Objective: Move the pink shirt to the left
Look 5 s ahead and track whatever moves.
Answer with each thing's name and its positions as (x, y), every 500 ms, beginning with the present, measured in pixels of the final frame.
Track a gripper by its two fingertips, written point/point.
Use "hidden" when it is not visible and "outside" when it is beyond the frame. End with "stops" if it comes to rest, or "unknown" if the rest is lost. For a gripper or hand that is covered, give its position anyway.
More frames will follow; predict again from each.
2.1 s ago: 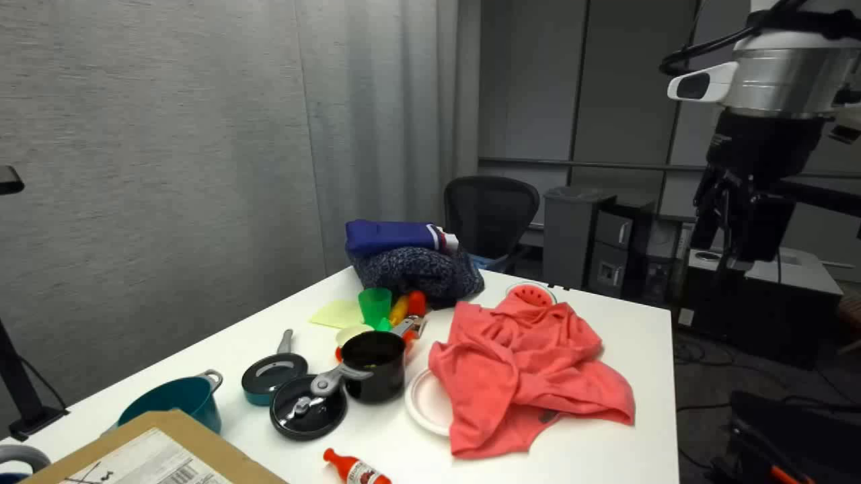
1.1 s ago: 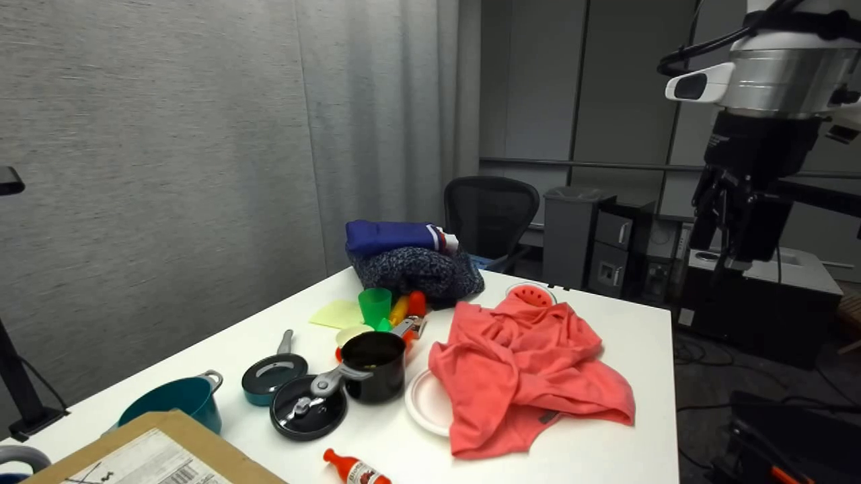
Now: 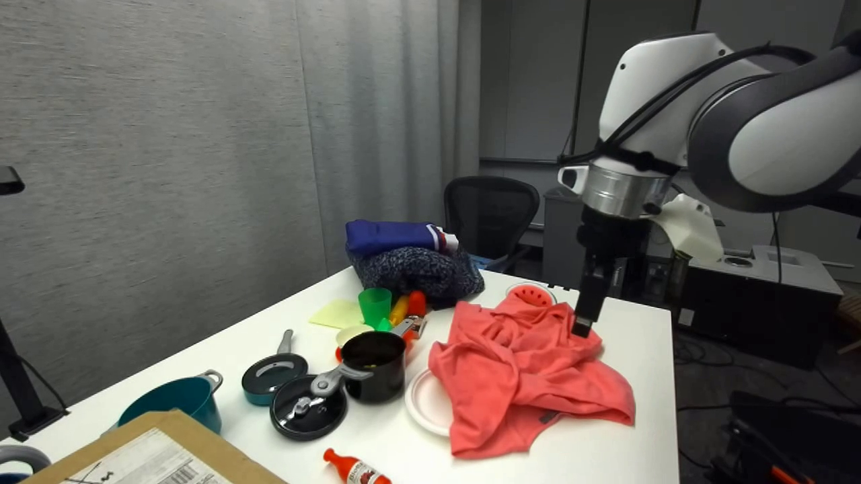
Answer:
pink shirt: (523, 371) (523, 371) (523, 371) (522, 373) (520, 375) (518, 383) (514, 409) stops
white plate: (453, 402) (453, 402) (453, 402) (453, 402) (451, 402) (450, 403) (444, 413) (439, 422) stops
gripper: (588, 296)/(580, 330) (578, 299)/(568, 332) (579, 331)/(568, 367) (563, 396)/(551, 430) (545, 416)/(540, 429) (539, 429)/(538, 431) outside (502, 477)/outside (486, 404)/(470, 440) (499, 342)/(476, 371) (502, 354)/(486, 369)

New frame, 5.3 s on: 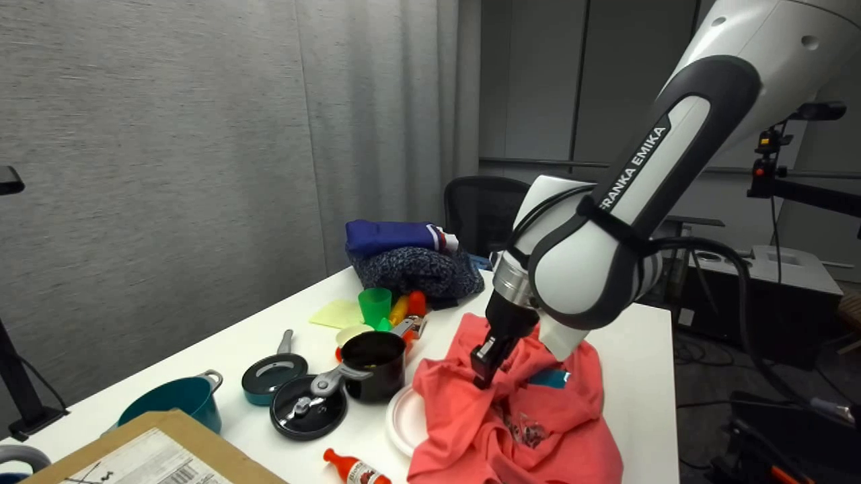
pink shirt: (513, 415) (512, 416) (511, 419) (511, 419) (513, 419) (517, 420) (521, 421) (519, 425) (507, 430) (495, 432) (486, 430)
white plate: (437, 422) (436, 423) (436, 424) (436, 424) (436, 415) (439, 408) (444, 402) (432, 418) (405, 455) (381, 472) (367, 471)
gripper: (484, 379)/(478, 385) (475, 418)/(475, 418) (422, 443)/(422, 443) (405, 442)/(405, 442) (475, 388)/(475, 388) (483, 392)/(480, 396) (501, 404)/(501, 404) (487, 418)/(487, 418) (458, 441)/(457, 441) (431, 445)/(430, 445) (416, 439)/(416, 439)

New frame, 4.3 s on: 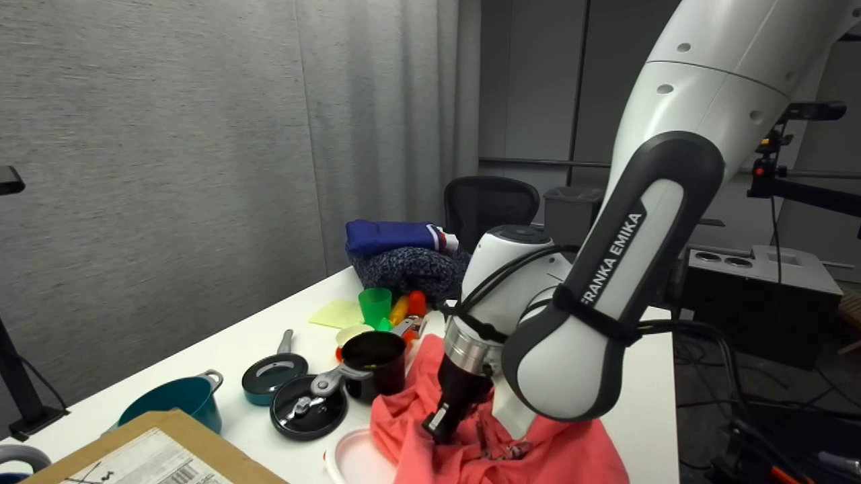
pink shirt: (498, 433) (489, 431) (495, 426) (509, 420) (518, 416) (518, 415) (518, 415) (516, 416) (509, 421) (498, 429) (493, 432)
white plate: (386, 472) (372, 471) (381, 460) (402, 445) (414, 436) (414, 436) (414, 436) (411, 438) (401, 452) (387, 474) (382, 481)
red toy ketchup bottle: (351, 479) hidden hidden hidden (365, 460) (365, 460) (364, 460) (359, 464) (351, 472) hidden hidden
gripper: (439, 445)/(439, 445) (419, 441)/(419, 441) (423, 433)/(423, 434) (483, 385)/(468, 399) (520, 338)/(492, 357) (551, 343)/(535, 354) (544, 361)/(543, 361) (523, 370)/(522, 371) (504, 377)/(503, 378) (474, 398)/(473, 399) (458, 407)/(458, 408)

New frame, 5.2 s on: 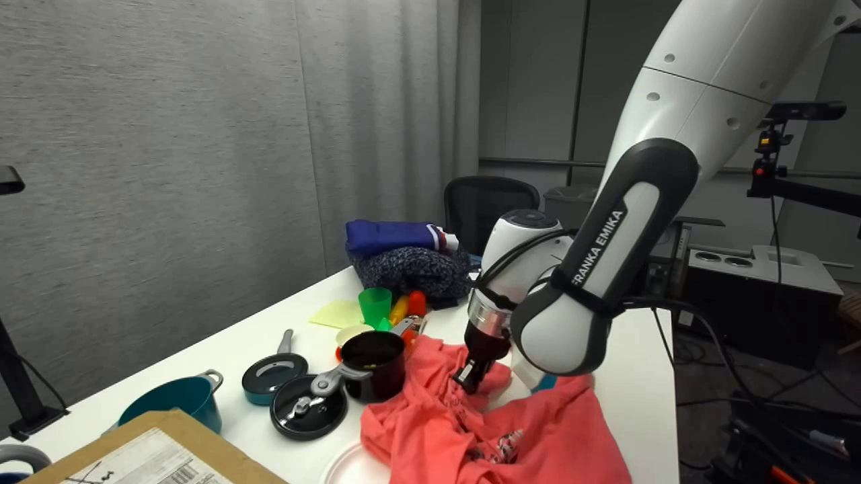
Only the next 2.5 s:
pink shirt: (492, 432) (495, 424) (506, 419) stops
white plate: (382, 481) (383, 480) (400, 462) (407, 454) stops
gripper: (467, 394)/(466, 395) (496, 360)/(495, 361) (513, 347)/(512, 347) (523, 339)/(516, 343) (534, 331)/(512, 349) (565, 316)/(546, 343)

